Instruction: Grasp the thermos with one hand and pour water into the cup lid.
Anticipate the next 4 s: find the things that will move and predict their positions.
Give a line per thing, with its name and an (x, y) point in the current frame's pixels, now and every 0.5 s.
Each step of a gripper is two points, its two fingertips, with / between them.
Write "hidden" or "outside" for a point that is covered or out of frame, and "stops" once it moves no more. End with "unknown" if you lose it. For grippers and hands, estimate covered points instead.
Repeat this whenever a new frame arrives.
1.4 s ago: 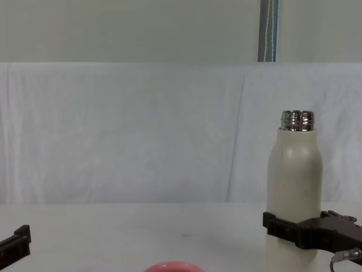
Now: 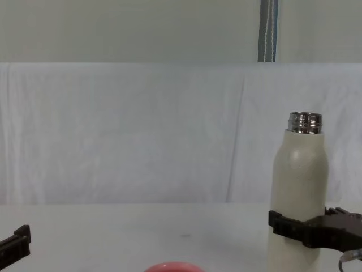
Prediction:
robot's right gripper: (269, 212)/(311, 207) (274, 215)/(316, 210) (271, 218)/(313, 212) (274, 221)/(317, 215) (286, 224)/(329, 218) (311, 206)/(359, 202) (294, 193)/(343, 190) (291, 210)/(342, 202) (288, 216)/(339, 207)

